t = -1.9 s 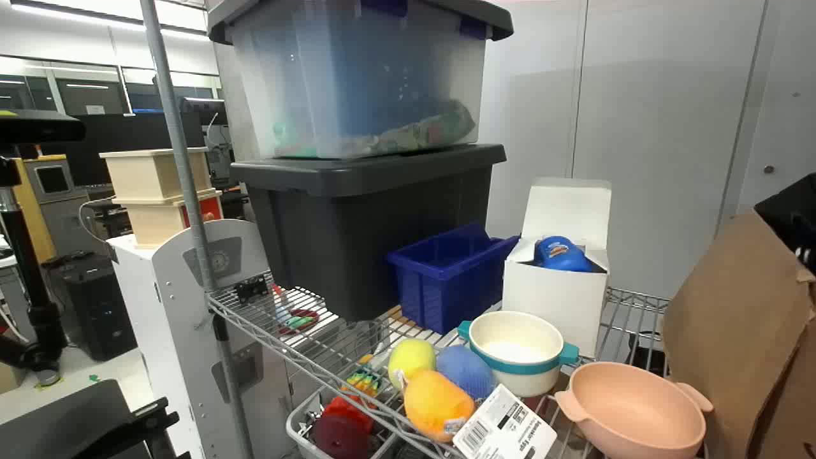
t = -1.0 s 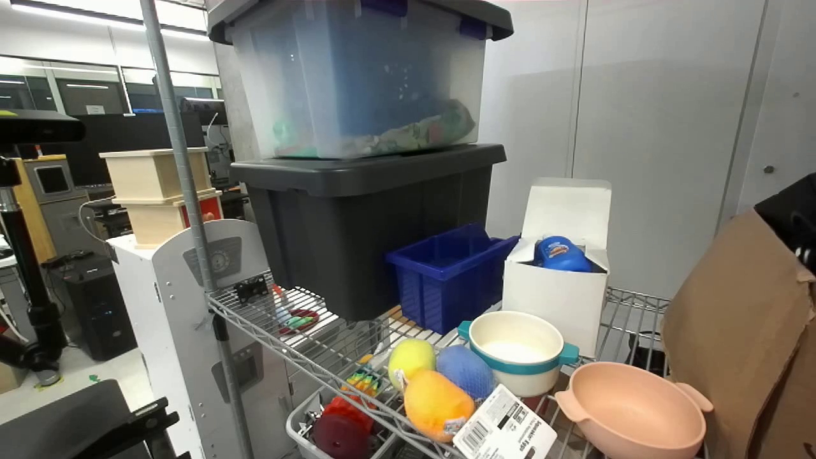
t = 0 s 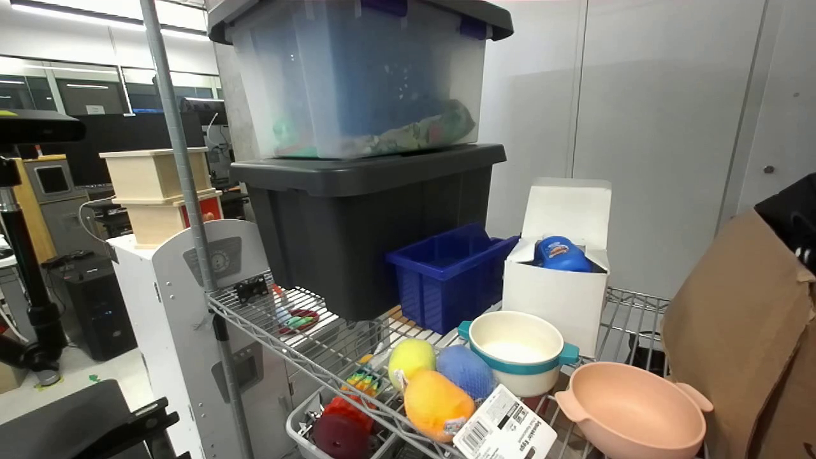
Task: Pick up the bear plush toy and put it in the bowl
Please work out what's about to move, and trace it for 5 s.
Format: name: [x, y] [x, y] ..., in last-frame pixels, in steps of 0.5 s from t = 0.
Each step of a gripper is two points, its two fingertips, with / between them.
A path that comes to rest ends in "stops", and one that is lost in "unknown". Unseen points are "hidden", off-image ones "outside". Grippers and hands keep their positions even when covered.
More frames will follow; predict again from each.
gripper: outside outside outside outside/[187, 36] [299, 172]/[283, 180] [406, 265]/[367, 249] [455, 292]/[412, 271] [484, 342]/[437, 311] [468, 346]/[425, 315] [406, 254]/[377, 247] [407, 259]/[378, 252]

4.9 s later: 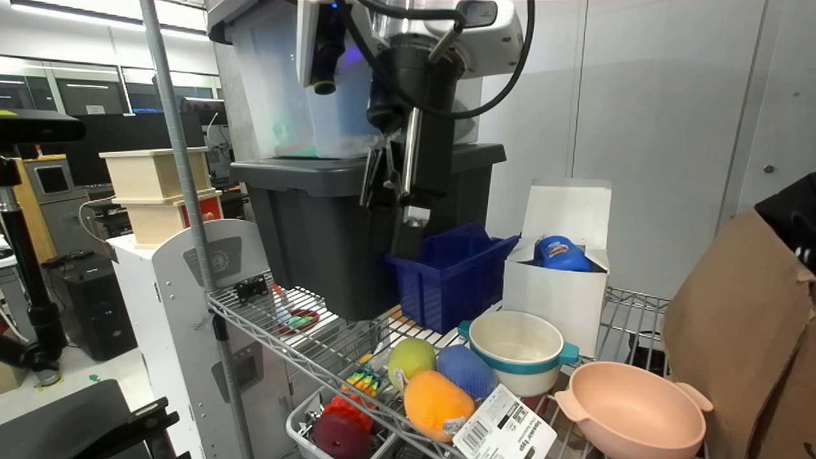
gripper: [407, 259]/[378, 251] [407, 259]/[378, 252] [407, 259]/[378, 252] [409, 265]/[379, 256] [454, 323]/[414, 297] [476, 310]/[429, 283] [501, 293]/[441, 269] [528, 290]/[470, 267] [525, 295]/[468, 273] [541, 287]/[480, 266] [550, 282]/[488, 262]

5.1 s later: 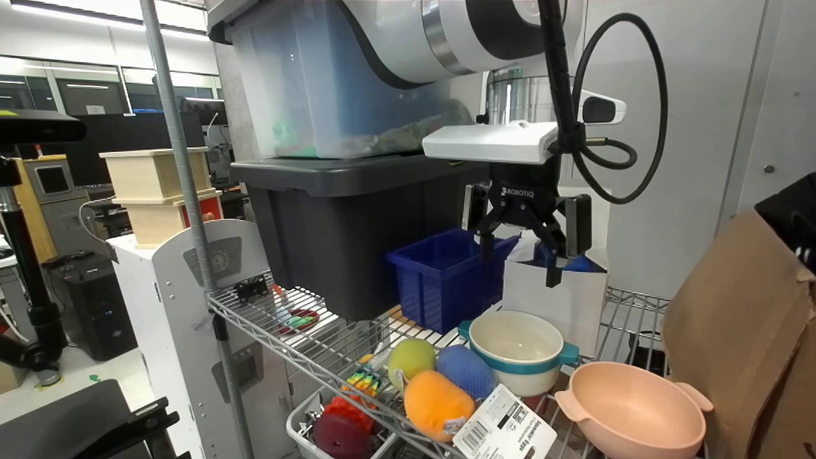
gripper: [551, 284]/[489, 264] [557, 292]/[494, 271] [557, 297]/[493, 275] [557, 298]/[493, 276] [560, 299]/[496, 277] [572, 297]/[506, 275] [572, 311]/[508, 288] [535, 326]/[479, 301] [533, 330]/[479, 305] [549, 345]/[492, 317] [529, 357]/[476, 329]

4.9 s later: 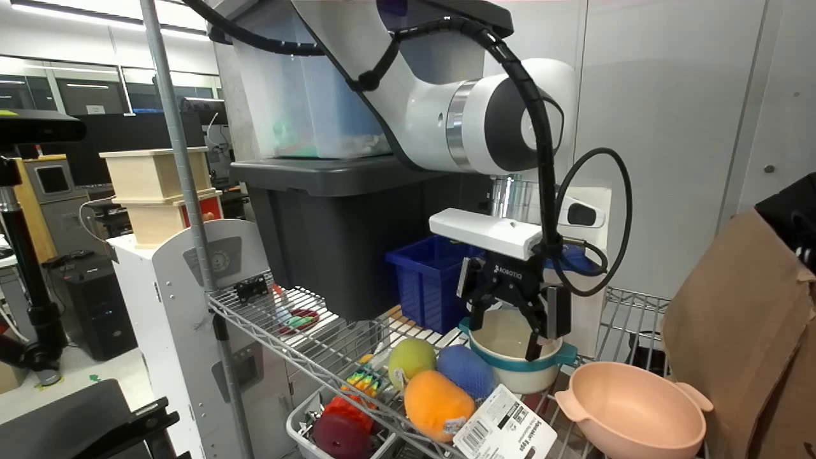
brown bear plush toy with orange ribbon: hidden hidden hidden hidden hidden hidden hidden hidden [507, 348] [511, 337] [508, 293]
gripper: [531, 360]/[478, 331] [530, 354]/[478, 326] [535, 347]/[483, 321] [538, 353]/[486, 327] [540, 356]/[489, 330] [544, 368]/[492, 340] [545, 368]/[493, 341] [530, 369]/[503, 354] [520, 357]/[518, 356] [528, 331]/[526, 330] [527, 292]/[525, 292]

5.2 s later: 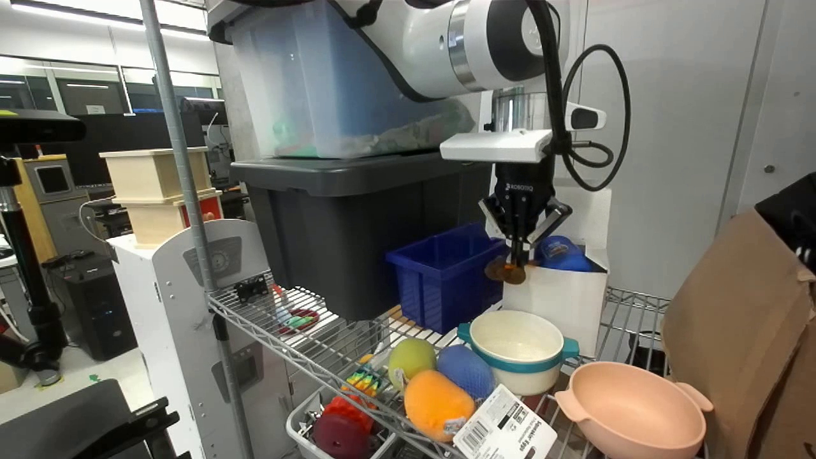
brown bear plush toy with orange ribbon: [505, 270] [487, 239] [512, 232] [558, 237] [595, 258] [595, 286] [619, 293] [630, 344] [617, 403] stops
gripper: [521, 265]/[519, 264] [503, 225]/[501, 225] [503, 222]/[501, 222] [573, 229]/[570, 228] [626, 254]/[622, 253] [619, 285]/[615, 284] [647, 283]/[643, 282] [693, 298]/[669, 292] [749, 289]/[655, 270] [769, 211]/[631, 207] [614, 192]/[499, 191]

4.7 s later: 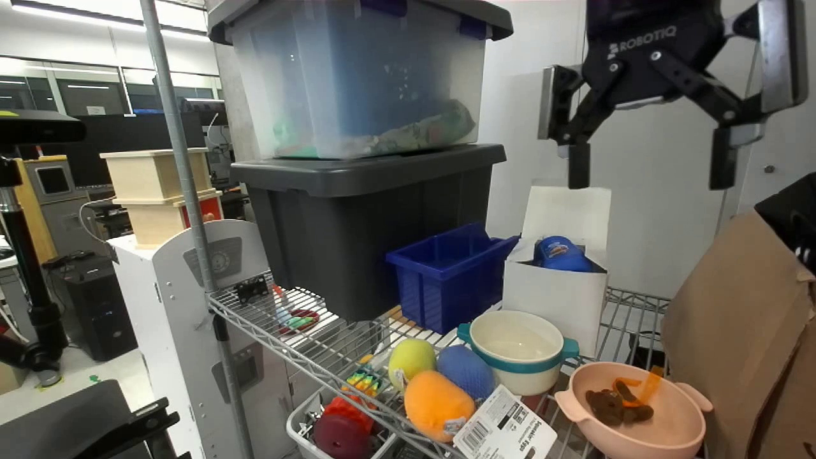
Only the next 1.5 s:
gripper: [721, 189]/[587, 190] [505, 198]/[409, 195] [254, 186]/[189, 185] [28, 178]/outside

